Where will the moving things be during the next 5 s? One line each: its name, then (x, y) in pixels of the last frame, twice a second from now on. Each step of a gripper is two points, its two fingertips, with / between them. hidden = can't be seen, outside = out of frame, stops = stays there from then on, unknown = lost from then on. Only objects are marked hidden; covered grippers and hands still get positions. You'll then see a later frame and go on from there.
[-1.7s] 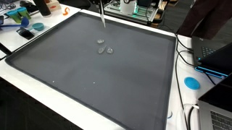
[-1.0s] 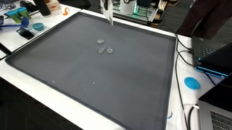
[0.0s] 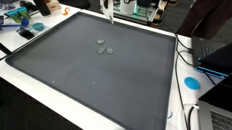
white scraper with markers: (107, 10) (107, 21) (107, 32) (106, 40) (108, 44) (108, 47) (107, 50) (106, 51) (105, 51) (104, 49) (102, 48)
gripper: (105, 7)/(106, 7) (104, 19)/(105, 19) (107, 33)/(107, 33) (104, 41)/(105, 40) (106, 42)/(106, 42) (106, 46)/(107, 45) (105, 48)/(105, 48) (104, 50)/(105, 50) (103, 49)/(103, 49) (101, 49)/(102, 48) (100, 47)/(100, 47)

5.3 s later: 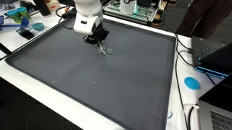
white scraper with markers: (101, 47) (100, 46) (98, 45) (97, 45) (96, 45) (92, 43) (88, 42) (86, 39) (84, 34) (85, 27) (90, 26)
clear gel blob: (100, 50) (100, 50) (99, 49) (98, 49) (97, 48) (93, 47) (89, 46) (88, 45) (87, 45) (90, 52) (91, 52)
gripper: (99, 46)/(99, 46) (97, 45)/(98, 45) (96, 44)/(97, 44) (95, 44)/(95, 44) (94, 43)/(94, 43) (91, 42)/(91, 42) (86, 40)/(87, 40) (84, 38)/(84, 38) (83, 32)/(84, 32) (84, 25)/(85, 26) (89, 25)/(90, 25)

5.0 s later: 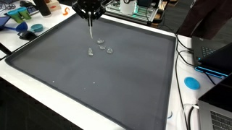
white scraper with markers: (90, 26) (102, 29) (113, 33) (119, 38) (121, 41) (121, 44) (121, 46) (119, 47) (117, 44) (112, 41) (102, 39)
gripper: (89, 25)/(90, 25) (100, 28)/(101, 28) (111, 30)/(112, 30) (117, 35)/(118, 35) (121, 40)/(122, 40) (121, 43)/(122, 43) (120, 44)/(120, 44) (118, 44)/(118, 44) (115, 42)/(116, 42) (111, 40)/(112, 40) (102, 37)/(103, 37)

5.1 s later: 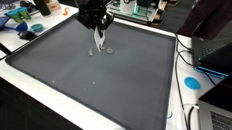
white scraper with markers: (100, 38) (91, 35) (82, 31) (83, 30) (84, 29) (85, 26) (88, 23) (90, 22) (92, 21) (94, 19) (95, 12)
gripper: (99, 36)/(100, 36) (91, 34)/(92, 34) (83, 32)/(84, 32) (82, 31)/(82, 31) (84, 30)/(85, 30) (86, 26)/(86, 26) (88, 24)/(88, 24) (91, 22)/(91, 22) (92, 22)/(93, 22) (94, 19)/(94, 19) (95, 12)/(96, 12)

